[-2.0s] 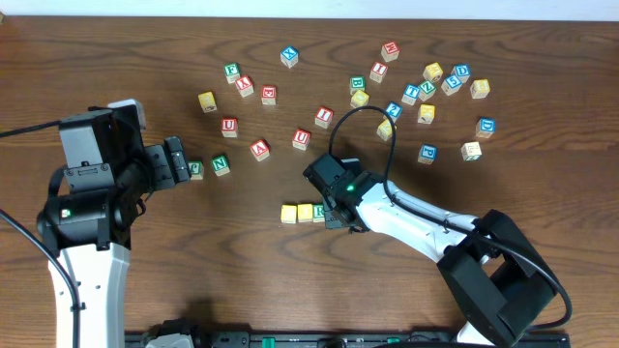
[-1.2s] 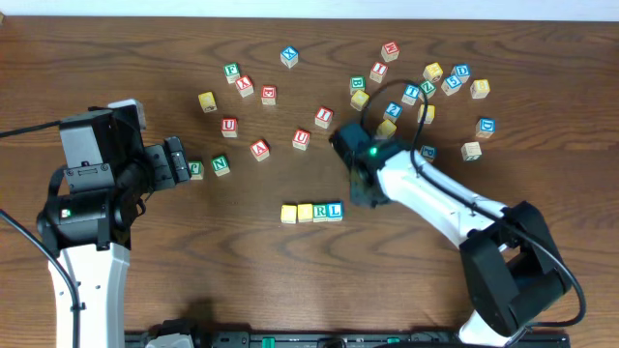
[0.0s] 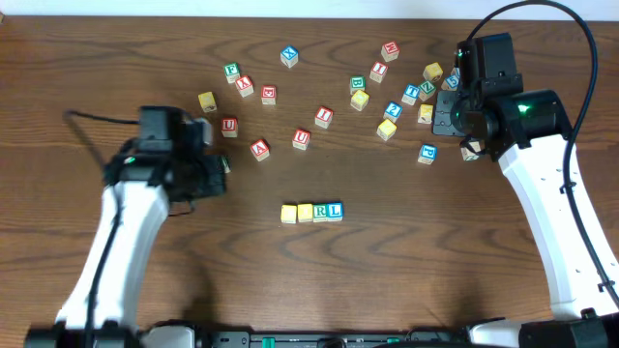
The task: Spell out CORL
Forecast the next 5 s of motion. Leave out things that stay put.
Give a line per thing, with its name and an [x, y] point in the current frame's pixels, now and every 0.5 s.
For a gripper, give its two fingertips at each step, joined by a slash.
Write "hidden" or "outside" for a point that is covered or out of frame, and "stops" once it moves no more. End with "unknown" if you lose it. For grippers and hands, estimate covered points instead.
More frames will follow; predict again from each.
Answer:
robot's left gripper: [221, 179]/[222, 178] [259, 215]/[261, 216] [260, 214]/[262, 214] [275, 215]/[277, 215] [278, 212]/[279, 213] [274, 209]/[276, 209] [271, 215]/[272, 215] [276, 215]/[278, 216] stops

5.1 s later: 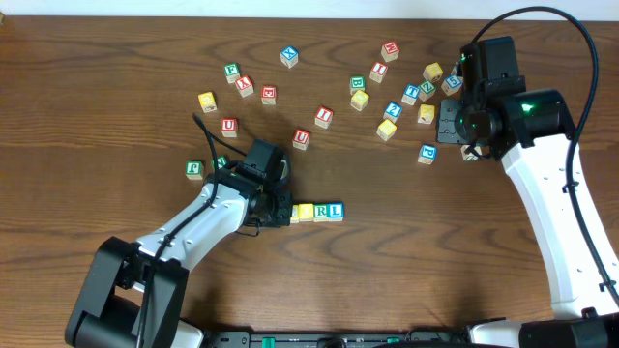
robot's left gripper: [280, 215]/[282, 215] [281, 214]/[282, 214] [252, 214]/[254, 214] [265, 170]/[266, 170] [292, 179]/[293, 179] [296, 190]/[298, 190] [301, 189]/[302, 190] [307, 191]/[309, 191] [305, 196]/[306, 196] stops

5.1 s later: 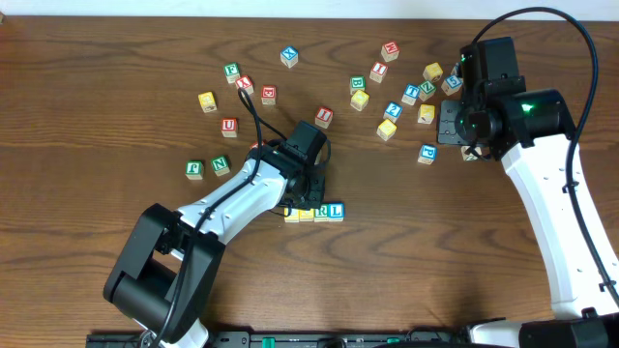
robot's left gripper: [308, 199]/[309, 199] [307, 199]/[309, 200] [307, 200]/[308, 201] [303, 191]/[304, 191] [260, 187]/[262, 187] [259, 202]/[261, 202] [265, 210]/[267, 210] [274, 214]/[276, 214] [282, 214]/[284, 214] [280, 212]/[281, 212] [256, 204]/[257, 204]

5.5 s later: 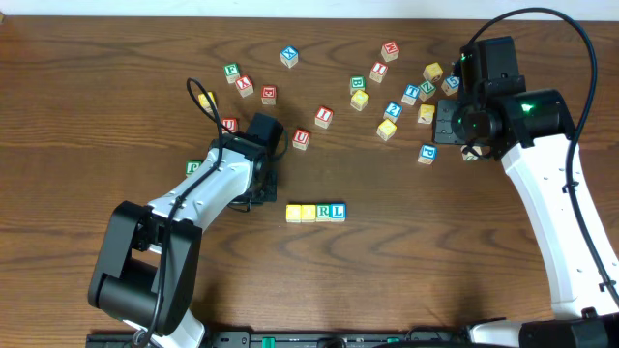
robot's left gripper: [251, 196]/[252, 196] [250, 158]/[251, 158] [210, 146]/[261, 147] [210, 146]/[262, 147] [205, 166]/[257, 167] [164, 201]/[216, 203] [146, 185]/[195, 182] [161, 200]/[204, 193] stops
robot's right gripper: [450, 124]/[450, 124] [436, 116]/[436, 116] [405, 115]/[458, 117] [405, 115]/[458, 117] [405, 115]/[458, 117] [405, 115]/[457, 117] [405, 115]/[457, 117] [405, 115]/[457, 117] [405, 115]/[457, 117] [405, 115]/[457, 117] [412, 86]/[466, 89]

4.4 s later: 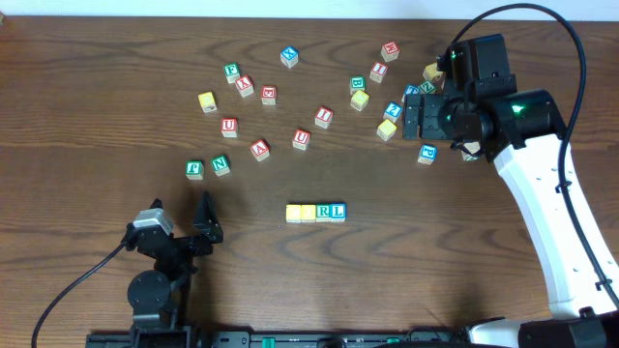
robot's right gripper: [405, 115]/[457, 117] [412, 106]/[465, 109] [409, 145]/[467, 120] [409, 214]/[457, 188] [419, 211]/[470, 190] [429, 205]/[481, 192] [434, 202]/[487, 193] [441, 199]/[493, 195] stops

